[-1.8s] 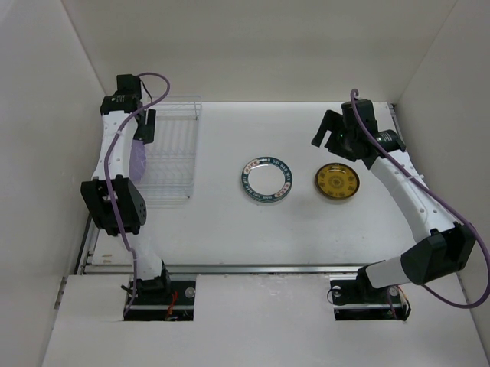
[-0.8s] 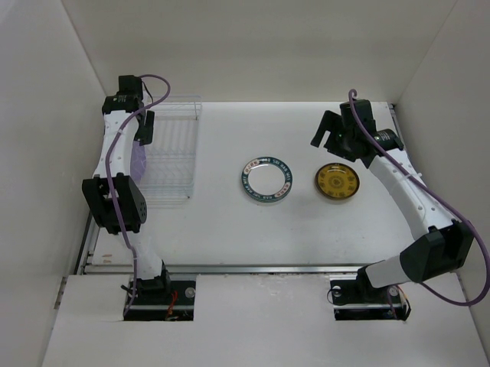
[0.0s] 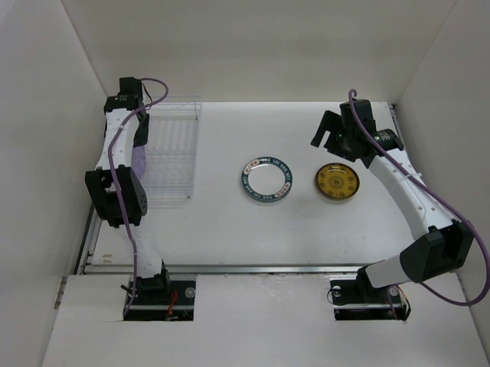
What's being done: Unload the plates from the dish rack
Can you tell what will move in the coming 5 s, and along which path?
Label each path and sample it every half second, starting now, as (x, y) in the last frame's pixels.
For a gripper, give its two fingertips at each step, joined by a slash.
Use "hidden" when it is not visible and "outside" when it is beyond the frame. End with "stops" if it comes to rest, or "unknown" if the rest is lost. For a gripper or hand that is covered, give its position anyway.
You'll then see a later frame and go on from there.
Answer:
purple plate: (135, 156) (135, 156) (130, 139) (171, 135) (211, 153) (231, 133) (285, 124) (295, 135) stops
pale orange plate: hidden hidden (126, 154) (126, 154) (126, 154) (126, 154) (126, 154) (126, 154) (126, 154) (127, 150) (131, 130)
robot's left gripper: (113, 142)/(133, 145) (113, 143)/(115, 143) (109, 127)/(111, 127) (149, 126)/(151, 127) (186, 143)/(187, 143) (162, 130)/(190, 134) (104, 131)/(137, 134) (106, 140)/(137, 145) (111, 145)/(121, 147) (108, 141)/(112, 142) (103, 120)/(108, 121)
robot's right gripper: (313, 142)/(337, 151) (313, 142)/(337, 151) (310, 143)/(333, 152) (251, 152)/(272, 152) (231, 149)/(233, 149) (252, 135)/(253, 135) (303, 133)/(304, 134) (307, 138)/(318, 150) (315, 131)/(329, 142) (311, 131)/(327, 140) (297, 129)/(315, 135)

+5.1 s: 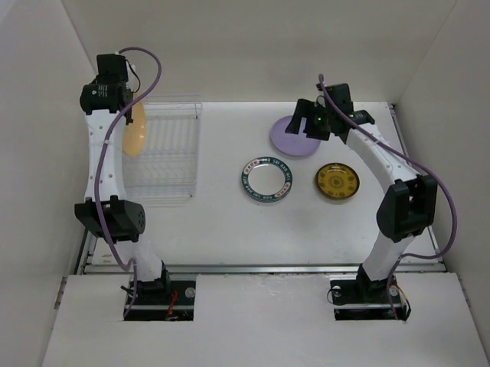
pale orange plate: (132, 125) (201, 144) (213, 147) (222, 135) (230, 131) (267, 120) (292, 125) (295, 132) stops
robot's left gripper: (113, 120)/(118, 121) (181, 140)/(185, 141) (194, 144)/(197, 144) (168, 142)/(194, 141) (174, 136)/(199, 131) (158, 138)/(183, 133) (147, 141)/(174, 140) (142, 144)/(171, 143) (141, 144)/(170, 143) (105, 150)/(139, 146) (80, 171)/(115, 160)
robot's right gripper: (286, 131)/(305, 135) (234, 138)/(249, 139) (236, 144)/(236, 144) (246, 139)/(246, 139) (256, 137)/(256, 137) (289, 129)/(290, 129) (314, 135)/(314, 135) (312, 134)/(321, 142) (313, 138)/(323, 146) (338, 112)/(359, 125) (392, 125)/(419, 145)

